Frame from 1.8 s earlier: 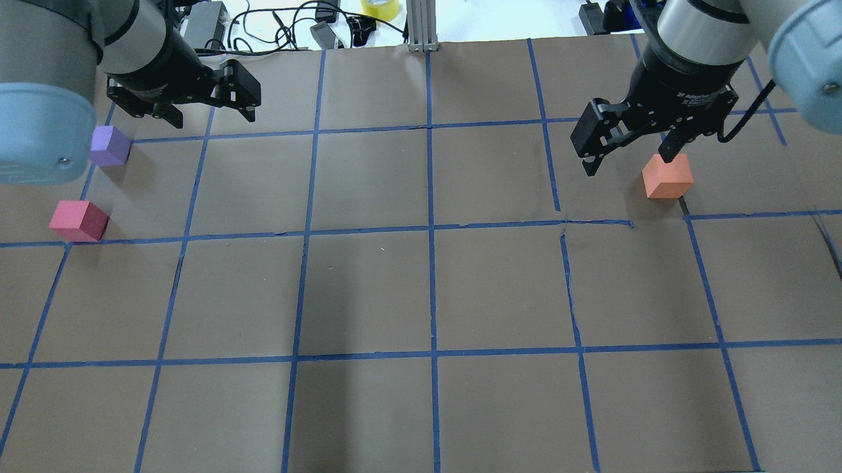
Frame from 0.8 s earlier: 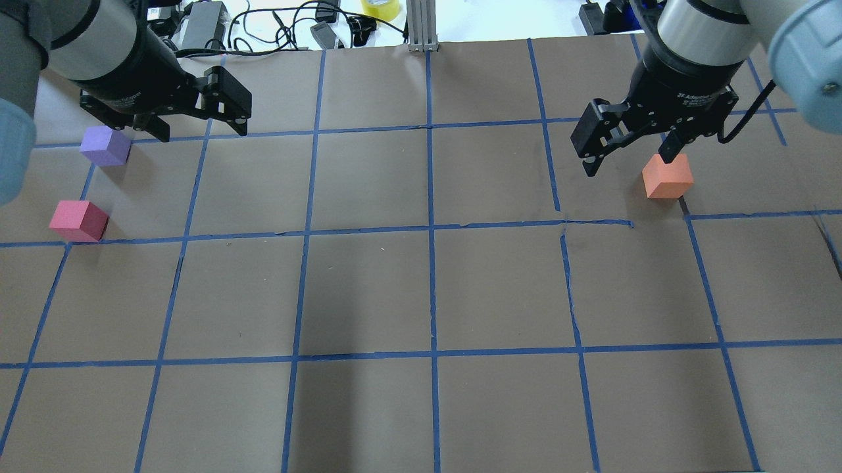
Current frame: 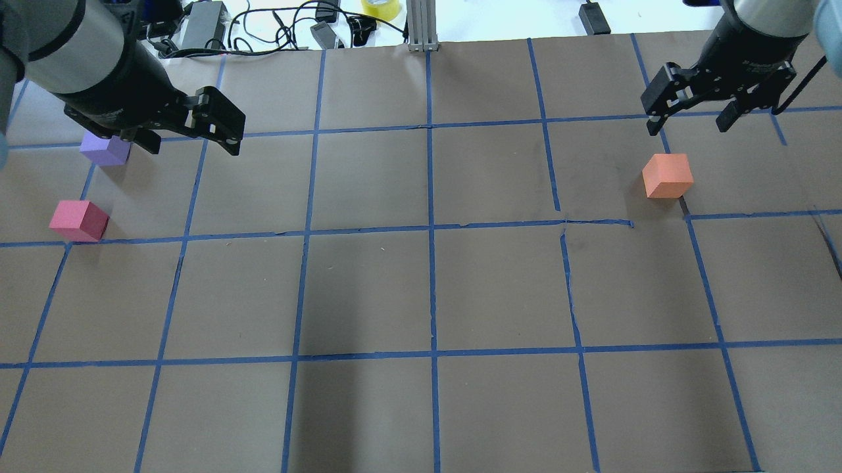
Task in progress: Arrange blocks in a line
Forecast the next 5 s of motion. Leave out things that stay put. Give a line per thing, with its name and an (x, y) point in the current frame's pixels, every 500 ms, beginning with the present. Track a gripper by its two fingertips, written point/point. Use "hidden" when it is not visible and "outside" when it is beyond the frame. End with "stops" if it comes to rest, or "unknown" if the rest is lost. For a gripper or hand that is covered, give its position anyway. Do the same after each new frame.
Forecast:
orange block: (667, 176) (667, 176) (667, 176) (666, 176) (658, 172) (612, 150) (512, 147) (455, 164) (417, 181) (416, 190) (415, 192)
robot's left gripper: (162, 148)/(235, 148) (161, 153)/(234, 154) (170, 160)/(240, 160) (178, 166)/(247, 166) (175, 168)/(246, 169) (178, 166)/(248, 167) (176, 161)/(246, 162) (172, 161)/(242, 161) (170, 159)/(240, 160) stops
robot's right gripper: (653, 131)/(718, 128) (655, 137)/(707, 137) (647, 152)/(695, 151) (645, 171)/(688, 169) (651, 176)/(679, 174) (598, 153)/(626, 151) (495, 150)/(525, 149) (419, 163)/(447, 164) (405, 184)/(432, 184) (405, 197)/(432, 196) (403, 195)/(430, 193)

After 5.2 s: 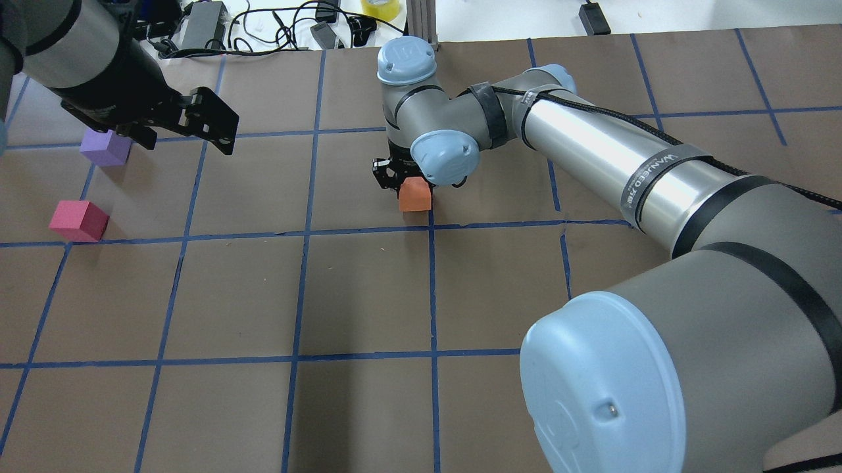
robot's left gripper: (159, 145)/(230, 149) (149, 127)/(219, 128) (173, 116)/(242, 116) (190, 119)/(260, 123) (244, 103)/(305, 101) (354, 129)/(407, 122) (380, 144)/(428, 142) (380, 152)/(426, 151) (386, 160)/(431, 159) (390, 175)/(435, 175) (389, 190)/(433, 190)
robot's right gripper: (403, 195)/(430, 193) (403, 196)/(431, 194) (397, 175)/(443, 174) (479, 135)/(532, 134) (599, 113)/(665, 106) (619, 127)/(690, 116) (607, 124)/(681, 115) (607, 142)/(683, 134) (608, 152)/(683, 143) (609, 157)/(683, 148) (606, 158)/(679, 150)

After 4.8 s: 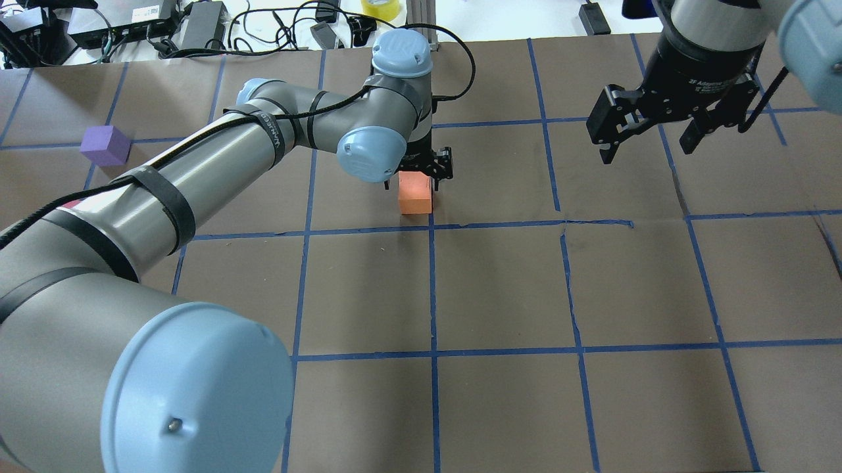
orange block: (414, 192) (389, 175) (363, 159) (337, 142) (262, 146) (186, 151) (110, 155) (85, 167) (83, 177) (90, 181) (94, 182)
robot's left gripper: (389, 185)/(434, 185) (390, 193)/(431, 193) (397, 182)/(420, 181) (324, 145)/(348, 140) (225, 140)/(249, 137) (137, 152)/(162, 154) (97, 157)/(119, 158) (63, 168)/(85, 169) (68, 180)/(89, 180) (77, 185)/(98, 185) (79, 184)/(100, 185)

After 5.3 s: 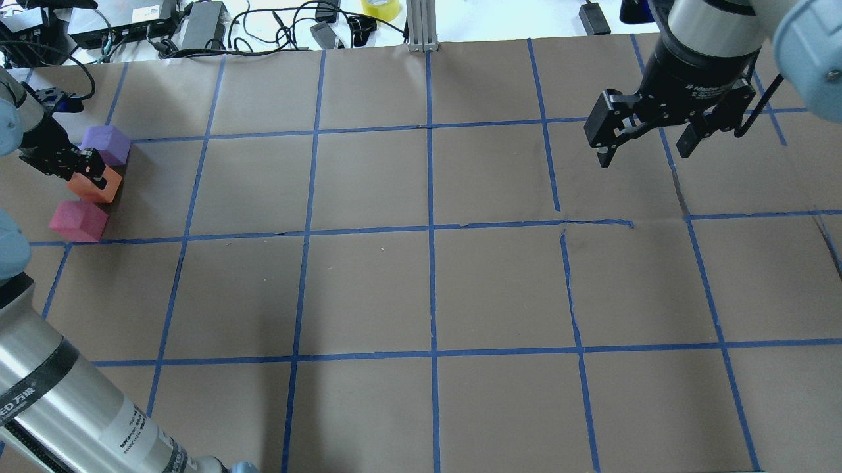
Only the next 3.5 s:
robot's left gripper: (81, 185)/(102, 185) (82, 189)/(102, 190) (77, 188)/(98, 189) (77, 187)/(99, 188) (62, 169)/(105, 172) (52, 149)/(98, 151) (69, 137)/(128, 129) (181, 130)/(251, 119)

